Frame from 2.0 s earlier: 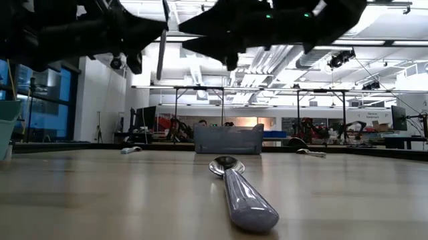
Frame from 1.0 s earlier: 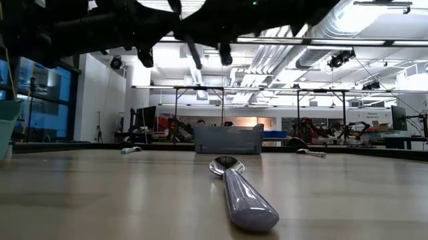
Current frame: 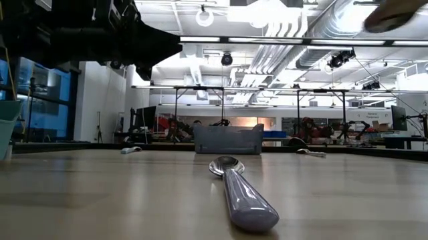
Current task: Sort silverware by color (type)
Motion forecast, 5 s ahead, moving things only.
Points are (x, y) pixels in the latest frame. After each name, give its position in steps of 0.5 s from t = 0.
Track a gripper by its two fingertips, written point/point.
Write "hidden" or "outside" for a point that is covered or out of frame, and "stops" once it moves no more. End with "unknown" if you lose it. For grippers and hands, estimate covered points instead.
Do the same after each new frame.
light blue-handled spoon: (132, 150) (132, 150) (132, 150) (132, 150) (132, 150) (132, 150) (132, 150) (134, 150) (139, 147) (153, 123) (188, 99)
robot's left gripper: (181, 47)/(179, 41) (181, 49)/(179, 43) (181, 50)/(179, 44) (181, 56)/(179, 51) (179, 69)/(178, 63) (162, 125)/(167, 122) (126, 131)/(138, 131) (124, 154)/(135, 156) (133, 153)/(135, 153) (151, 126)/(153, 126) (197, 89)/(198, 89)
robot's right gripper: outside outside outside outside (322, 64)/(322, 64) (260, 64)/(260, 64) stops

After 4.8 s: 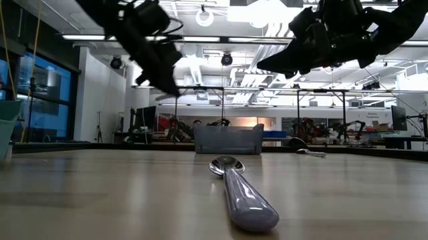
light blue-handled spoon: (172, 95) (211, 105) (218, 131) hidden hidden hidden hidden hidden hidden hidden hidden
pale gray-handled spoon: (312, 153) (312, 153) (312, 153) (312, 153) (312, 153) (312, 153) (312, 153) (316, 151) (300, 128) (250, 76) (227, 51)
robot's left gripper: (177, 96)/(178, 96) (218, 105)/(219, 105) (218, 129)/(218, 129) (220, 124)/(221, 124) (208, 88)/(208, 88) (181, 75)/(181, 75) (166, 82)/(166, 81) (163, 84)/(163, 84) (163, 85)/(163, 85) (166, 65)/(165, 64) (200, 36)/(196, 25)
robot's right gripper: (258, 66)/(258, 66) (257, 64)/(257, 64) (257, 64)/(257, 64) (258, 71)/(258, 71) (290, 121)/(293, 122) (308, 147)/(315, 148) (308, 156)/(315, 156) (314, 158)/(314, 158) (315, 137)/(315, 137) (253, 76)/(253, 76) (214, 41)/(214, 41)

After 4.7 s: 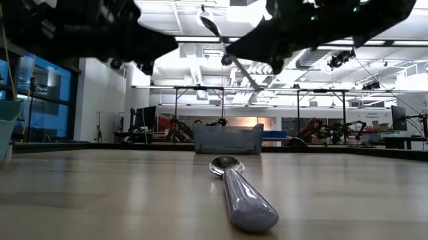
pale gray-handled spoon: (230, 55) (225, 48) (219, 41) hidden hidden hidden hidden hidden hidden hidden hidden
robot's left gripper: (177, 45)/(175, 41) (213, 37)/(210, 25) (220, 16)/(220, 14) (205, 22)/(205, 22) (97, 23)/(96, 23) outside outside outside outside outside (47, 5)/(47, 4)
robot's right gripper: (228, 52)/(228, 52) (213, 36)/(213, 36) (213, 34)/(213, 34) (218, 35)/(219, 39) (237, 46)/(237, 46) (239, 55)/(239, 55) (239, 56)/(239, 56) (239, 57)/(239, 57) (240, 59)/(240, 59) (248, 71)/(249, 74) (251, 125)/(250, 137)

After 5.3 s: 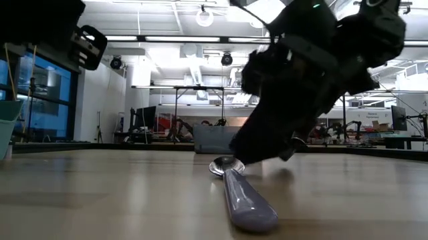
purple-handled spoon: (243, 194) (255, 209) (302, 195) hidden hidden hidden hidden hidden hidden hidden hidden
robot's left gripper: (77, 6)/(77, 5) (80, 18)/(80, 18) (83, 20)/(83, 20) (86, 22)/(86, 22) (90, 24)/(89, 24) (99, 28)/(99, 28) (128, 43)/(128, 43) (153, 49)/(153, 49) (162, 56)/(162, 56) (162, 64)/(162, 64) (157, 64)/(157, 64)
robot's right gripper: (235, 148)/(235, 162) (230, 165)/(228, 173) (236, 143)/(236, 144) (326, 39)/(326, 39) outside outside outside (319, 50)/(319, 50) (246, 57)/(246, 57) (267, 60)/(267, 60) (300, 58)/(300, 58)

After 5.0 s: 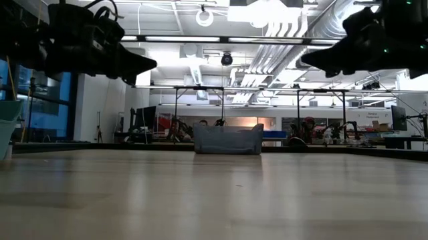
robot's left gripper: (157, 64)/(157, 64) (140, 75)/(140, 75) (133, 75)/(133, 75) (121, 68)/(121, 68) (117, 64)/(117, 64) stops
robot's right gripper: (300, 58)/(300, 58) (311, 60)/(311, 60) (313, 61)/(313, 61) (323, 55)/(323, 55) (324, 69)/(324, 69) (324, 71)/(324, 71) stops

